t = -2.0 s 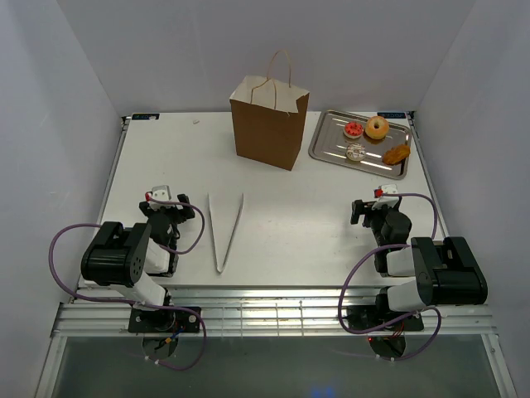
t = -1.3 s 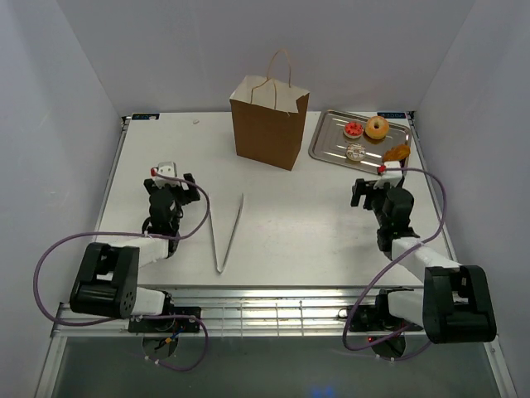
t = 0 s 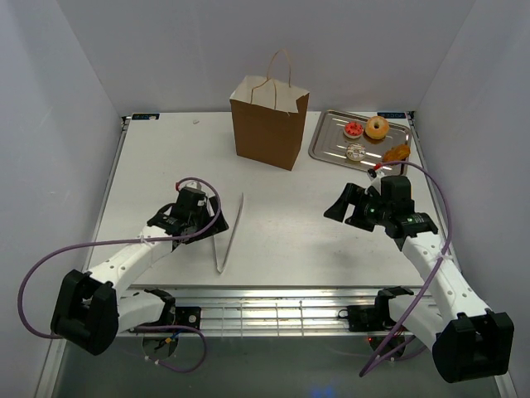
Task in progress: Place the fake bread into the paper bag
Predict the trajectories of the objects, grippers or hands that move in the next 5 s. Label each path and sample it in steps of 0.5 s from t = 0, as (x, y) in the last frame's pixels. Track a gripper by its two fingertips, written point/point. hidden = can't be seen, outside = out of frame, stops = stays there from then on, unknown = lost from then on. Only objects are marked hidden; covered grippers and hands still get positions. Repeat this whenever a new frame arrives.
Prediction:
metal tongs: (224, 229) (224, 229) (242, 222) (259, 212) (263, 210) (259, 210) (261, 208) (268, 201) (301, 195) (329, 178) (352, 159)
robot's left gripper: (203, 234)/(226, 226) (209, 240)/(233, 233) (235, 235)/(255, 229) (251, 222)/(270, 217) (218, 228)/(240, 220) (208, 230)/(230, 221) (210, 218)/(234, 210) (215, 190)/(240, 183) (225, 162)/(249, 154) (234, 134)/(257, 123) (231, 111)/(247, 93)
robot's right gripper: (325, 213)/(344, 220) (321, 213)/(341, 216) (317, 214)/(337, 217) (300, 217)/(319, 215) (267, 226)/(285, 215) (254, 226)/(273, 212) (256, 219)/(274, 208) (264, 211)/(277, 204) (298, 202)/(311, 200) (328, 182)/(343, 184) (352, 157)/(368, 162)

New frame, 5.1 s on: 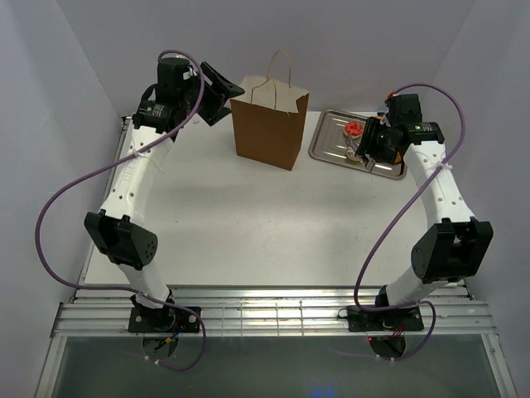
robot's left gripper: (231, 110)/(244, 91) (237, 117)/(243, 92) (238, 124)/(242, 97) (237, 121)/(239, 95) (261, 93)/(262, 68) (273, 104)/(275, 79) (257, 101)/(259, 75) (245, 101)/(246, 76) (236, 96)/(235, 71) (228, 98)/(226, 72) (222, 99)/(220, 73)

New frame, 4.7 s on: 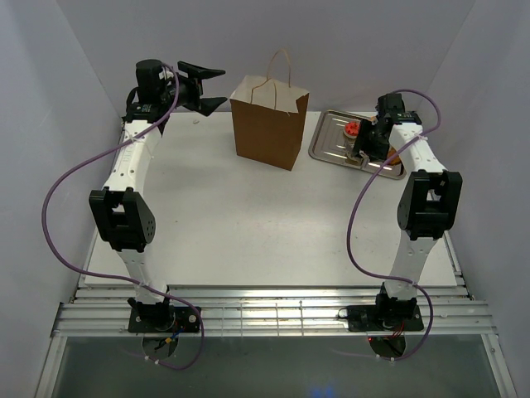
metal tongs: (357, 153) (356, 154) (357, 151) (350, 126) (334, 101) (312, 89) (306, 88) (305, 90) (305, 91) (329, 87) (381, 102)
white drizzled donut: (355, 153) (355, 152) (354, 149) (344, 117) (323, 82) (298, 66) (291, 66) hidden hidden hidden hidden
robot's left gripper: (225, 97)/(224, 72) (217, 99)/(215, 74) (217, 100)/(214, 74) (217, 102)/(215, 77) (219, 114)/(217, 89) (218, 112)/(215, 87) (218, 113)/(216, 87) (219, 112)/(216, 87) (219, 112)/(216, 87) (219, 110)/(216, 85) (221, 120)/(217, 95)
robot's right gripper: (353, 156)/(367, 161) (351, 157)/(364, 161) (355, 154)/(366, 157) (354, 136)/(365, 139) (331, 104)/(342, 105) (310, 100)/(321, 99) (307, 101)/(317, 99) (302, 103)/(316, 101) (301, 104)/(316, 102) (313, 101)/(329, 99) (393, 98)/(407, 104)

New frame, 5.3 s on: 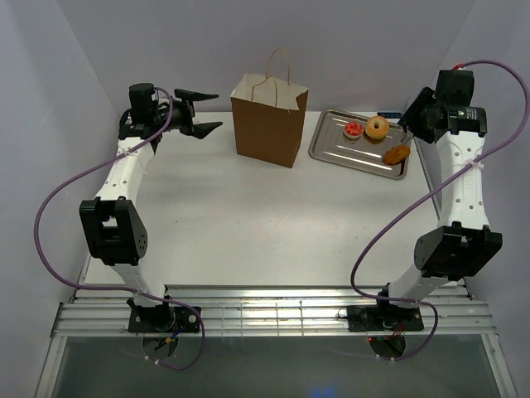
metal tongs: (412, 121) (398, 141) (394, 148) (393, 151) (393, 153) (393, 152) (393, 152) (393, 152) (392, 154) (390, 151) (381, 124)
golden brown croissant: (396, 154) (396, 154) (396, 154) (396, 154) (396, 154) (396, 154) (396, 154) (395, 154) (394, 155) (392, 146) (377, 106)
robot's left gripper: (221, 122)/(218, 96) (221, 120)/(217, 95) (213, 120)/(209, 95) (213, 124)/(208, 99) (213, 123)/(208, 98) (212, 123)/(207, 98) (209, 122)/(204, 98) stops
robot's right gripper: (401, 124)/(414, 132) (388, 141)/(401, 151) (383, 149)/(396, 158) (382, 151)/(395, 161) (381, 153)/(394, 163) (385, 151)/(399, 161) (385, 151)/(397, 161) (387, 153)/(396, 160) (387, 158)/(393, 163) (390, 155)/(396, 159) (379, 129)/(384, 133)

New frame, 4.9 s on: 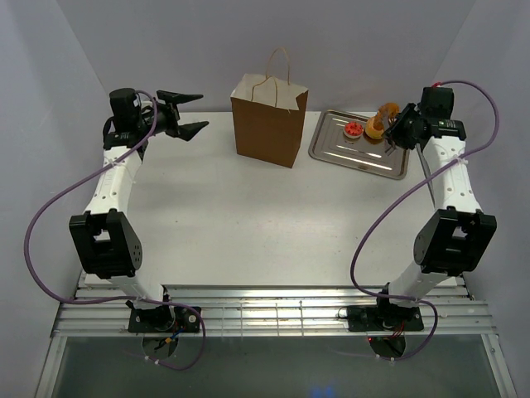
metal tongs: (388, 131) (339, 83) (307, 78) (298, 88) (299, 90) (301, 91) (303, 91) (320, 76) (365, 91) (356, 122) (358, 128)
golden brown croissant: (386, 115) (318, 53) (279, 46) (268, 64) (268, 80) (268, 94) hidden hidden hidden hidden hidden
robot's left gripper: (207, 121)/(202, 96) (208, 129)/(202, 104) (207, 128)/(202, 103) (207, 129)/(202, 104) (208, 130)/(202, 105) (208, 130)/(202, 105) (208, 129)/(202, 104) (209, 128)/(203, 103) (210, 128)/(203, 104) (211, 134)/(204, 110) (211, 133)/(204, 109)
robot's right gripper: (383, 135)/(388, 139) (332, 88)/(337, 89) (306, 89)/(311, 88) (301, 100)/(307, 100) (301, 102)/(308, 101) (299, 103)/(311, 101) (302, 102)/(314, 101) (313, 86)/(325, 86) (358, 97)/(370, 102) (351, 125)/(364, 132) (354, 132)/(368, 139)

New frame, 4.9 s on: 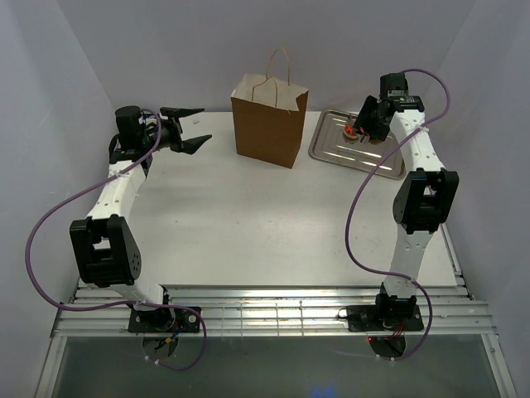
metal tongs: (358, 128) (356, 131) (353, 134) (350, 135) (350, 135) (353, 131) (358, 115) (344, 104) (325, 92) (308, 85) (299, 90)
red frosted donut: (353, 129) (353, 129) (353, 129) (352, 129) (351, 128) (353, 122) (356, 101) (338, 85) (314, 68) (293, 58) (281, 63)
robot's right gripper: (354, 132)/(367, 138) (353, 135)/(368, 141) (350, 138)/(364, 144) (347, 139)/(360, 144) (348, 139)/(358, 143) (351, 135)/(361, 139) (357, 122)/(367, 125) (341, 111)/(352, 113) (322, 98)/(333, 98) (307, 93)/(318, 91) (296, 99)/(307, 97)

